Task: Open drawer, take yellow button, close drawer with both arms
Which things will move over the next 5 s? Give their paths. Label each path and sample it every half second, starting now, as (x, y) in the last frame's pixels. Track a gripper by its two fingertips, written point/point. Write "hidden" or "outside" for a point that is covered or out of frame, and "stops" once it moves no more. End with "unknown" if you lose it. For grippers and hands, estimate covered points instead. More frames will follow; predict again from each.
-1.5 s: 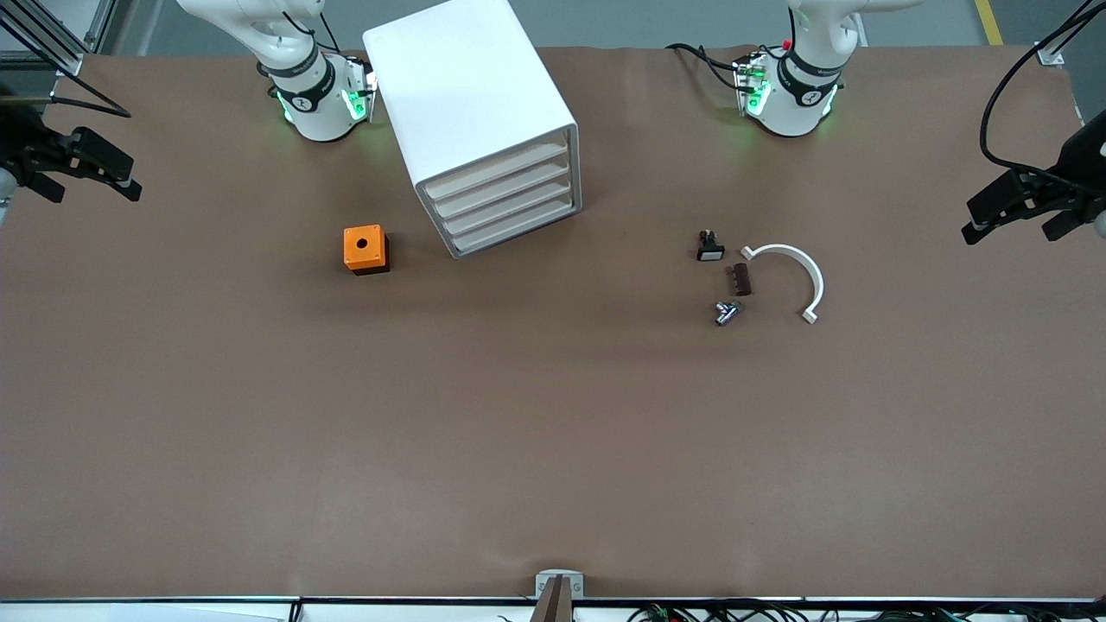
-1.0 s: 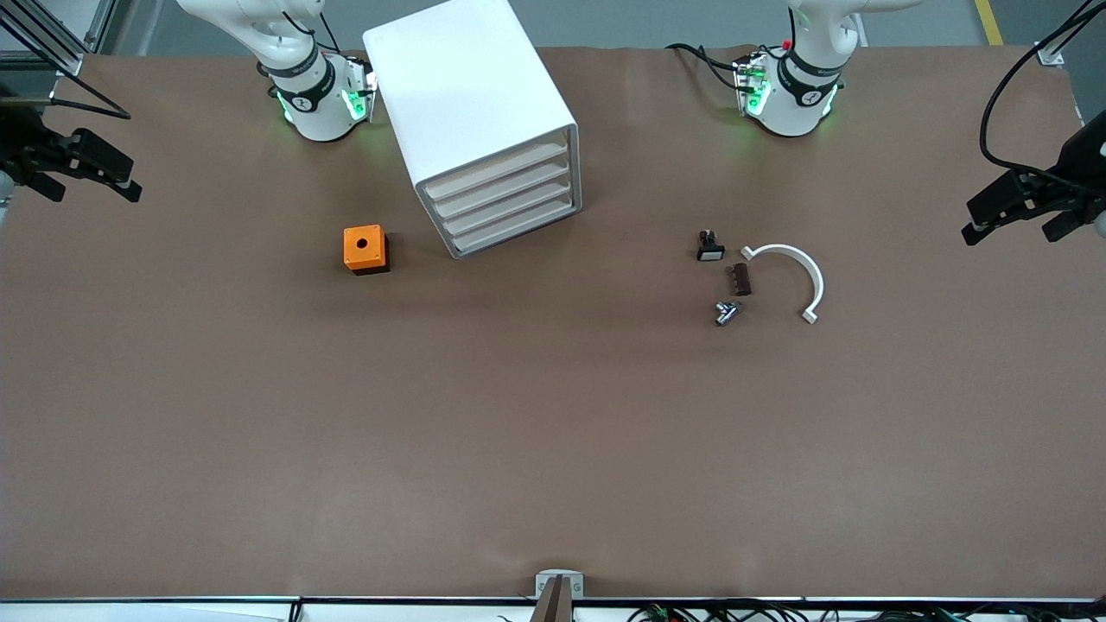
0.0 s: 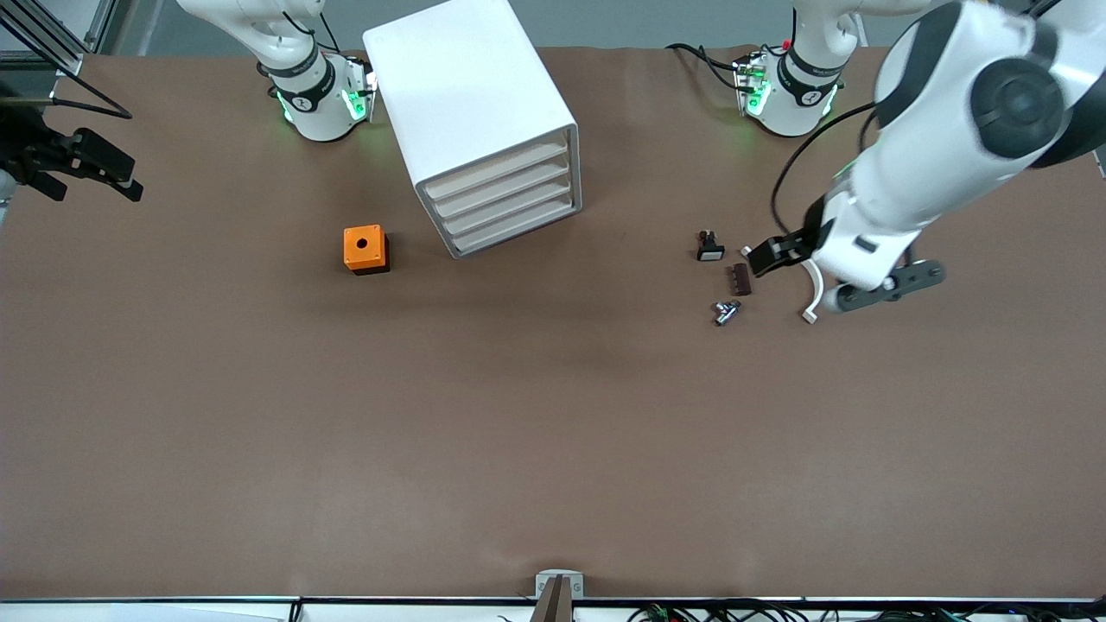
robot's left gripper: (755, 271)/(813, 253) (672, 300)/(715, 263) (612, 305)/(640, 256) (599, 301)/(612, 244) (579, 283)/(584, 237) (553, 229)/(553, 199) (550, 195)/(548, 178) (545, 172)/(543, 157) (545, 159)/(543, 147) (541, 145)/(540, 140) (543, 149)/(542, 144)
robot's right gripper: (67, 195)/(138, 195) (68, 202)/(138, 203) (84, 223)/(152, 224) (106, 254)/(169, 256) (112, 267)/(174, 270) (104, 273)/(167, 272) (103, 275)/(167, 274) (105, 272)/(169, 274) (138, 262)/(198, 275) (199, 249)/(254, 275) (274, 236)/(322, 270)

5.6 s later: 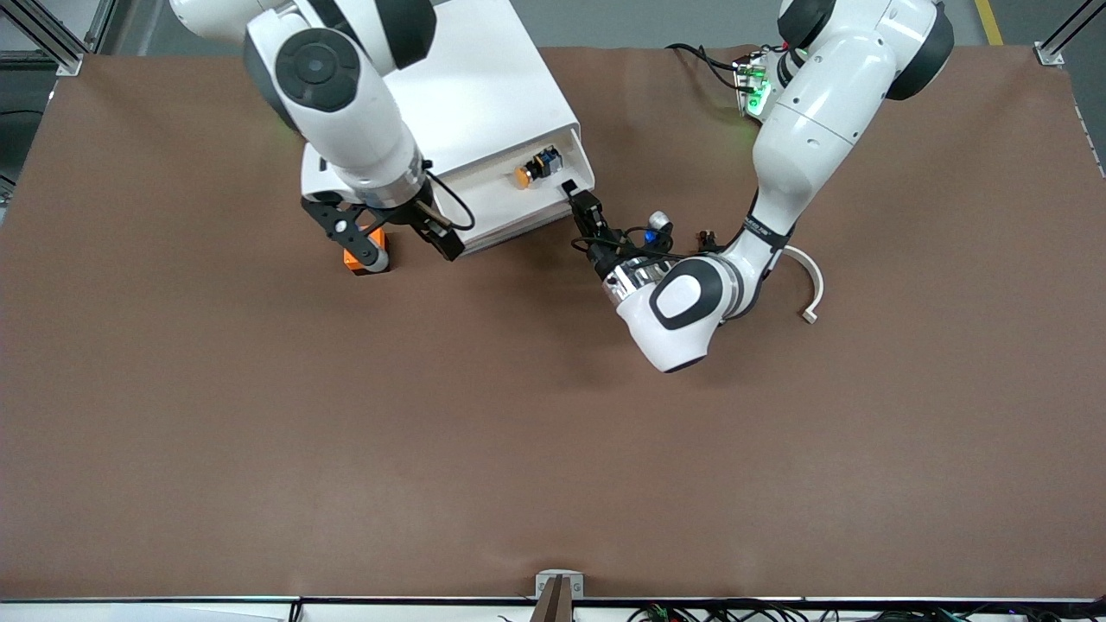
white top drawer: (494, 154) (501, 170) (509, 186) (515, 200) (515, 200) (515, 200) (515, 200) (515, 200) (515, 200) (515, 200) (509, 187)
yellow push button with black body: (537, 168) (541, 187) (545, 206) (548, 223) (548, 223) (523, 235) (488, 252) (327, 328) (254, 367) (221, 386) (220, 402)
robot's left gripper: (565, 185)/(565, 181) (582, 212)/(581, 207) (597, 230)/(597, 225) (611, 252)/(612, 230) (618, 288)/(638, 245) (638, 327)/(669, 280) (651, 359)/(682, 316) (613, 358)/(652, 323) (579, 330)/(621, 298) (545, 299)/(588, 270) (527, 277)/(571, 250)
robot's right gripper: (407, 215)/(449, 252) (469, 202)/(506, 241) (509, 194)/(544, 232) (534, 195)/(566, 230) (542, 203)/(568, 233) (550, 215)/(562, 228) (494, 236)/(509, 248) (331, 309)/(350, 317) (255, 352)/(273, 356) (213, 376)/(230, 378) (216, 393)/(232, 394)

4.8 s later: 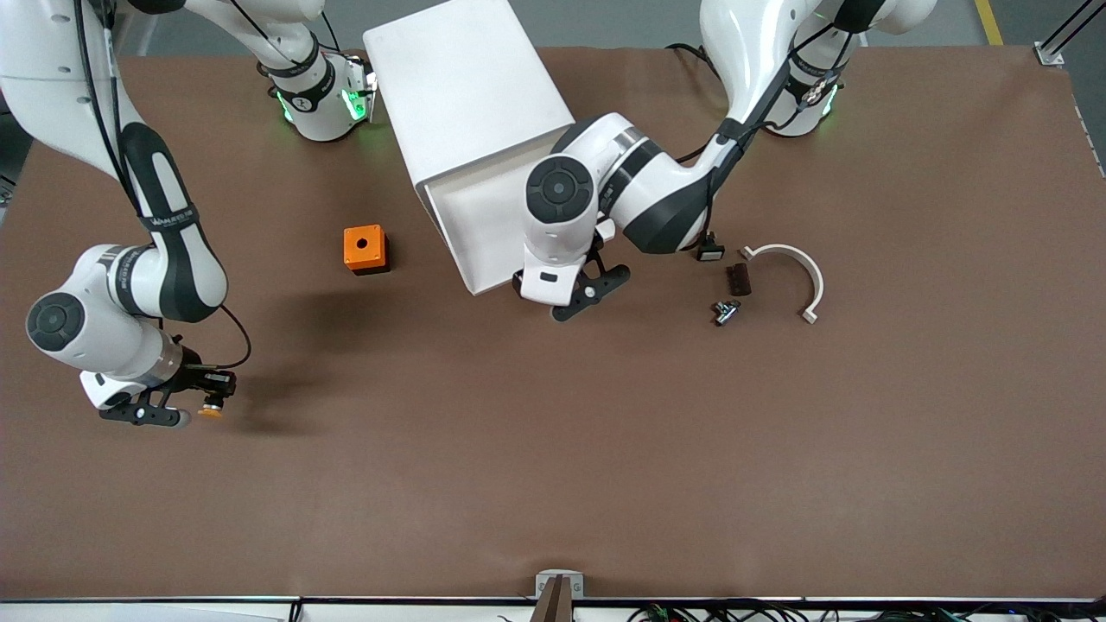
white top drawer: (515, 200) (500, 168) (490, 145) (480, 122) (472, 102) stops
robot's left gripper: (535, 286)/(578, 258) (513, 260)/(557, 234) (492, 229)/(535, 204) (477, 209)/(519, 184) (473, 200)/(514, 174) (473, 209)/(514, 182) (532, 250)/(575, 213) (695, 269)/(743, 231) (813, 264)/(868, 234) (918, 233)/(983, 219) (968, 206)/(1036, 198)
robot's right gripper: (212, 388)/(228, 390) (223, 399)/(239, 401) (218, 405)/(243, 406) (200, 401)/(246, 401) (184, 351)/(236, 352) (173, 298)/(232, 300) (147, 279)/(208, 281) (134, 278)/(196, 282) (116, 266)/(180, 270) (114, 248)/(179, 251) (102, 233)/(169, 236)

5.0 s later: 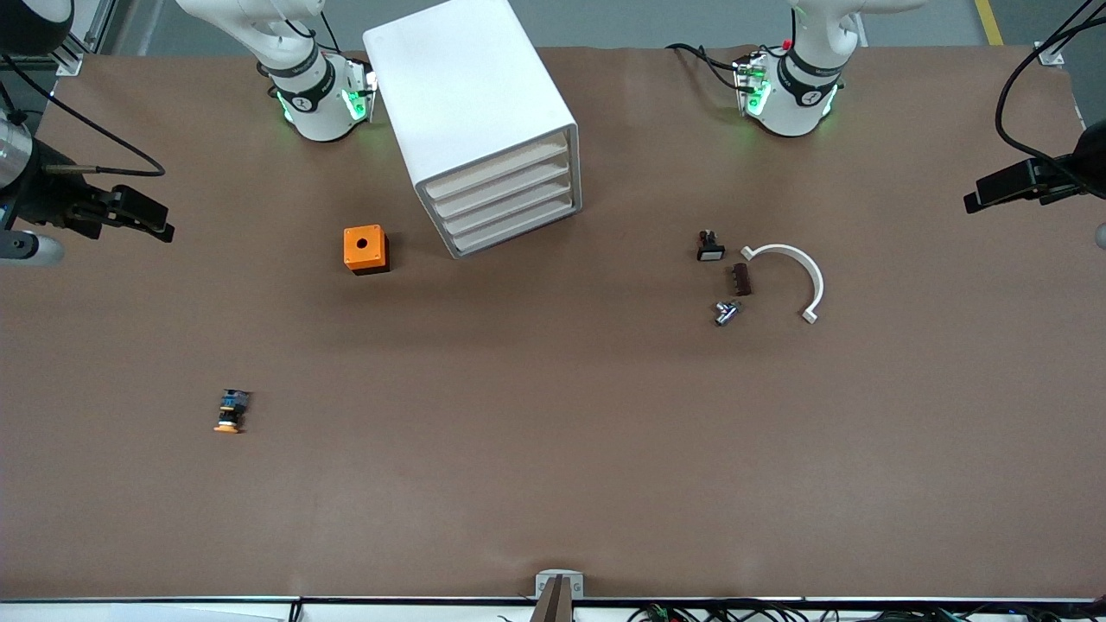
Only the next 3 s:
robot's left gripper: (968, 206)/(1036, 198) (950, 191)/(1015, 185) (952, 208)/(1018, 202) (946, 249)/(1012, 243) (950, 244)/(1017, 239) (936, 228)/(1005, 226) (933, 228)/(1002, 226)
robot's right gripper: (102, 232)/(169, 235) (96, 224)/(165, 226) (95, 214)/(163, 216) (92, 203)/(161, 205) (90, 205)/(159, 207) (86, 213)/(158, 210) (84, 218)/(156, 214)

